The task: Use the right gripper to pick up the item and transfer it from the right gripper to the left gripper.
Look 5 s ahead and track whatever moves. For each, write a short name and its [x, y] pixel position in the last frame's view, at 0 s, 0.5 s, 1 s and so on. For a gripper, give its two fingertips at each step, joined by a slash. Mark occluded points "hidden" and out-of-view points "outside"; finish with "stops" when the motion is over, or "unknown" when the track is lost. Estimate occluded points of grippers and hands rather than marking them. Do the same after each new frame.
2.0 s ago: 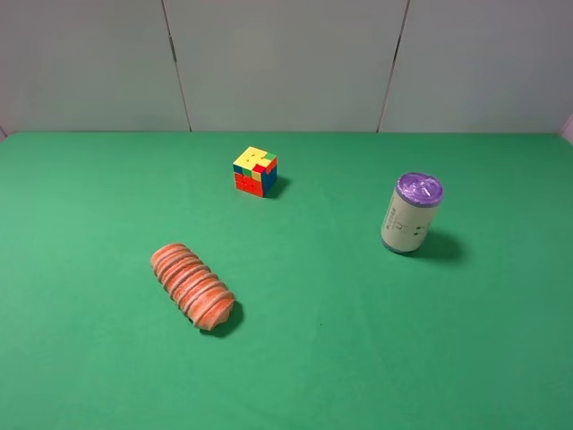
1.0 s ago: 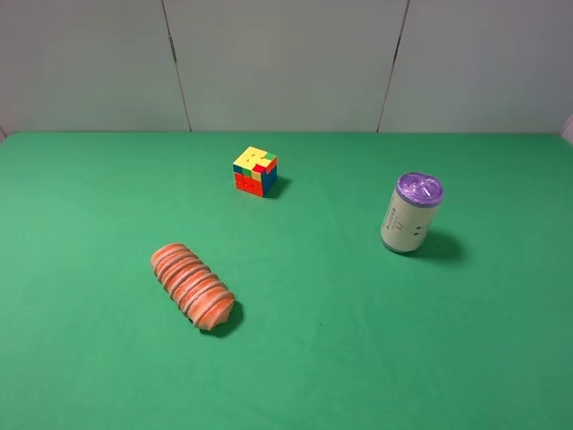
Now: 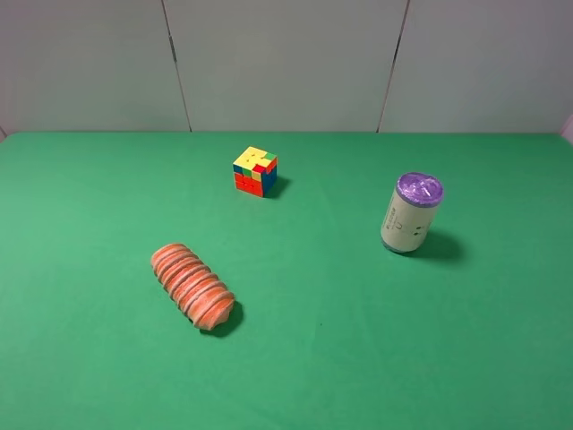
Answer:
purple bag roll with white label: [412, 213] [412, 213] [412, 213] [412, 213] [412, 213] [412, 213] [412, 213] [412, 213] [412, 210] [413, 205] [414, 199]
right gripper: outside outside [532, 146]/[571, 127] [458, 148]/[513, 130] [400, 157]/[466, 139] [395, 191]/[457, 168] [393, 212]/[453, 192] [390, 218]/[449, 202] [390, 217]/[445, 201] [393, 209]/[440, 195] [396, 202]/[436, 188]

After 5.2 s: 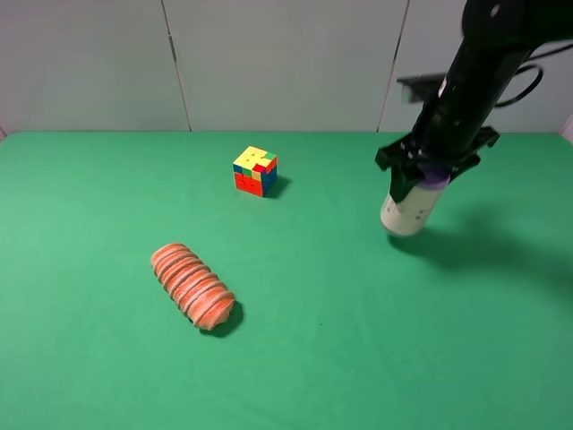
purple bag roll with white label: [415, 197] [419, 138] [413, 127] [361, 132] [316, 151] [296, 157] [282, 157] [268, 158] [263, 155] [262, 152] [261, 151]
left gripper: outside outside outside outside outside outside outside [207, 240]/[154, 152] [231, 230]/[179, 144] [264, 215]/[214, 131] [274, 209]/[226, 130]
right gripper: [397, 200]/[434, 186] [399, 140]/[437, 127] [394, 127]/[433, 113] [342, 137]/[378, 120] [303, 159]/[333, 140] [286, 164]/[314, 144] [273, 164]/[300, 143] [260, 163]/[287, 142] [255, 161]/[282, 140] [254, 158]/[280, 137] [255, 160]/[282, 135]

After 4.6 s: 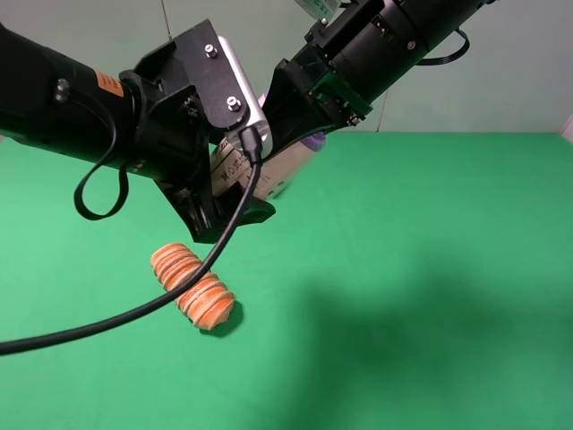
left gripper: [273, 211]/[224, 128] [274, 208]/[227, 130] [274, 204]/[230, 133] [275, 201]/[233, 135] [274, 200]/[233, 135] [274, 200]/[233, 134] [274, 200]/[233, 134] [274, 200]/[233, 134] [275, 200]/[233, 134] [275, 200]/[233, 135] [274, 205]/[232, 139]
right gripper: [254, 158]/[279, 136] [256, 161]/[283, 134] [257, 165]/[286, 133] [259, 169]/[290, 131] [279, 169]/[311, 131] [338, 153]/[370, 116] [420, 140]/[456, 105] outside outside outside outside

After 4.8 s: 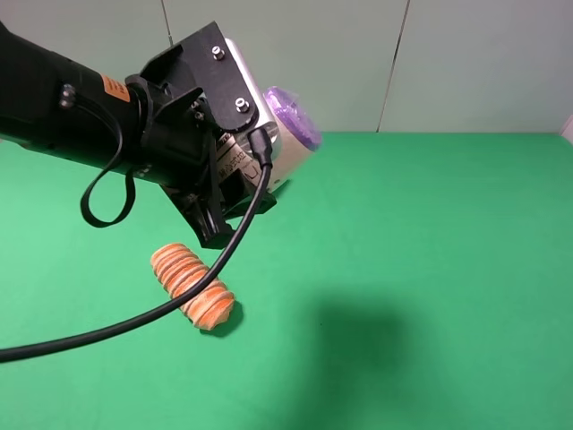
purple bag roll with white label: [261, 150] [258, 159] [257, 164] [237, 153] [132, 123] [50, 130] [80, 154] [106, 176] [117, 196] [117, 198] [113, 206]
left gripper: [275, 201]/[233, 135] [272, 209]/[231, 144] [271, 215]/[229, 149] [251, 202]/[208, 144] [150, 167]/[101, 142] [81, 167]/[26, 152] [107, 184]/[58, 172] [127, 202]/[85, 191] [136, 220]/[96, 209] [140, 219]/[94, 208] [152, 220]/[84, 208]

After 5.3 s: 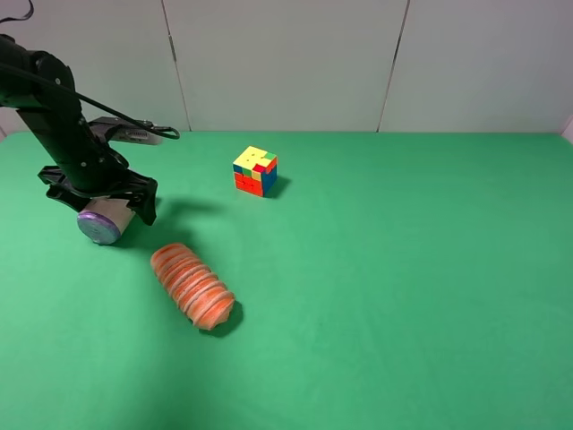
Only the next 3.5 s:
left gripper: [149, 223]/[81, 211] [123, 190]/[53, 182] [56, 135]/[0, 125] outside outside outside outside outside

